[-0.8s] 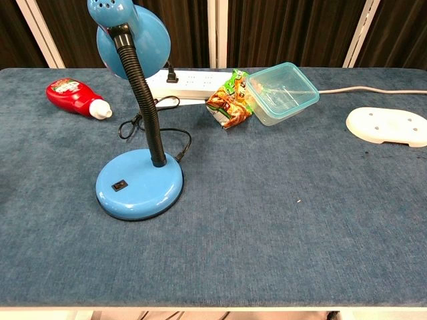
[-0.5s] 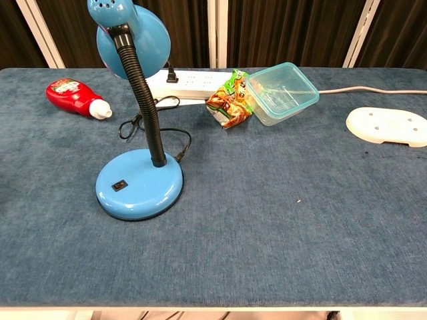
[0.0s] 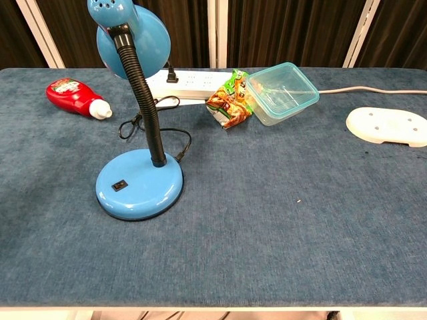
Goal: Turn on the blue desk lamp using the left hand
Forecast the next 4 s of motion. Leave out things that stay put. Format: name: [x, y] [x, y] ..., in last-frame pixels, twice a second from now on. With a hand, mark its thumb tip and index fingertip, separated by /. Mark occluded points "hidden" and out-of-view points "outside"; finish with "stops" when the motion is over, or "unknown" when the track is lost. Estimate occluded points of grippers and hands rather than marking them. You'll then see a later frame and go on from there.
left robot hand: outside outside [70, 230]/[120, 176] [70, 227]/[118, 178] [70, 229]/[119, 181] [70, 233]/[121, 185] [71, 234]/[121, 185] [56, 205]/[95, 170] [43, 183]/[73, 158]

